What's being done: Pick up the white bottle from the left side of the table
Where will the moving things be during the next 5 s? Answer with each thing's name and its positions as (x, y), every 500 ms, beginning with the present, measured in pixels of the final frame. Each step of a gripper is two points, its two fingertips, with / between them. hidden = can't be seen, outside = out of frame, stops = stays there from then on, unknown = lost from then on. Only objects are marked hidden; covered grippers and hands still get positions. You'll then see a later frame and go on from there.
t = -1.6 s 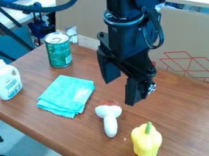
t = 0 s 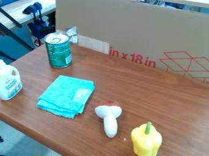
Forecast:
white detergent bottle: (9, 81) (9, 81) (9, 81) (9, 81) (9, 81) (9, 81) (11, 82) (11, 81) (2, 73) hidden hidden
black robot gripper: outside outside outside outside outside (0, 59)/(11, 69) (3, 69)/(17, 78) (7, 70)/(16, 76) (0, 61)/(4, 65) outside outside

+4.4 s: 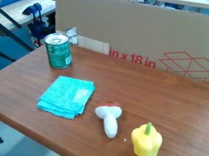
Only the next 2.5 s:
white detergent bottle: hidden hidden (0, 82) (1, 82) (4, 84) (7, 86)

